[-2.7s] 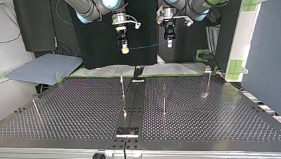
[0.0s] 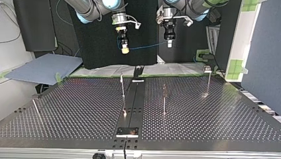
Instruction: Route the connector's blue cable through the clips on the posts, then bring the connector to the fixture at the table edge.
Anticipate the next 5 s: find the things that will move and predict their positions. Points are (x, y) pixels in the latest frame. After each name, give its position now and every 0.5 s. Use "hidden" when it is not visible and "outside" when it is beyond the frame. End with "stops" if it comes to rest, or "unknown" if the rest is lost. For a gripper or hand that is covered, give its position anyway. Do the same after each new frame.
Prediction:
robot's left gripper: (169, 46) (169, 46) (169, 46) (169, 46) (169, 46) (169, 46) (169, 46) (169, 46) (169, 46) (169, 46) (163, 45)
robot's right gripper: (126, 50) (126, 50) (126, 50) (126, 50) (126, 50) (126, 50) (126, 50) (126, 50) (125, 49) (126, 43) (127, 44)

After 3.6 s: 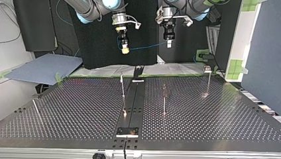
blue cable with connector: (143, 47) (143, 44) (143, 42) (143, 43) (144, 48) (146, 56) (146, 67) (146, 75) (149, 79) (149, 81) (150, 82)
robot's left gripper: (169, 46) (169, 46) (169, 46) (161, 44) (167, 46) (171, 52) (179, 67) (184, 78) (186, 87) (185, 89) (184, 90)
robot's right gripper: (126, 50) (125, 47) (126, 43) (128, 45) (129, 50) (126, 62) (120, 73) (114, 82) (118, 83) stops

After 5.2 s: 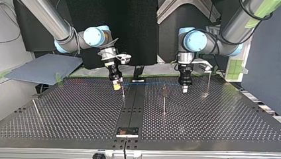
blue cable with connector: (150, 83) (150, 84) (149, 87) (147, 86) (144, 86) (142, 88) stops
robot's left gripper: (185, 91) (186, 92) (185, 94) (181, 95) (181, 99) (180, 101) (182, 103) (184, 100) (182, 97) (182, 89) (174, 86)
robot's right gripper: (118, 86) (118, 88) (117, 90) (113, 92) (109, 95) (106, 97) (102, 98) (102, 98) (103, 97) stops

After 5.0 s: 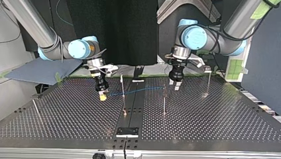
robot's left gripper: (174, 86) (170, 85) (171, 86) (171, 86) (167, 85) (170, 84) (170, 83) (169, 84) (168, 83) (160, 82) (152, 82)

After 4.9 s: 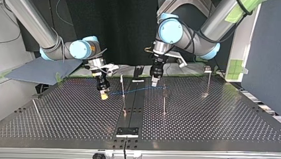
blue cable with connector: (143, 89) (143, 89) (143, 89) (143, 89) (143, 89) (143, 89) (143, 88) (142, 85) (140, 79) (139, 77) (139, 75)
robot's left gripper: (154, 83) (148, 84) (154, 86) (154, 88) (153, 92) (151, 92) (151, 92) (148, 87) (145, 81) (146, 78) (144, 76)
robot's right gripper: (106, 95) (106, 95) (107, 95) (107, 95) (107, 94) (107, 94) (107, 94) (108, 92) (106, 85) (106, 82) (106, 79)

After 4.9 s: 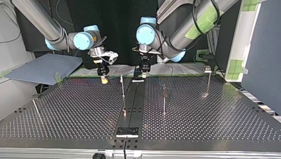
blue cable with connector: (139, 75) (138, 74) (137, 74) (136, 75) (135, 75) (134, 76) (133, 76) (132, 78) (132, 78) stops
robot's left gripper: (144, 76) (142, 75) (142, 74) (140, 74) (140, 73) (137, 74) (136, 75) (135, 77) (135, 79) (136, 80) (136, 82)
robot's right gripper: (106, 79) (105, 76) (103, 75) (103, 77) (99, 77) (97, 77) (97, 77) (97, 77) (96, 78) (94, 78) (92, 79)

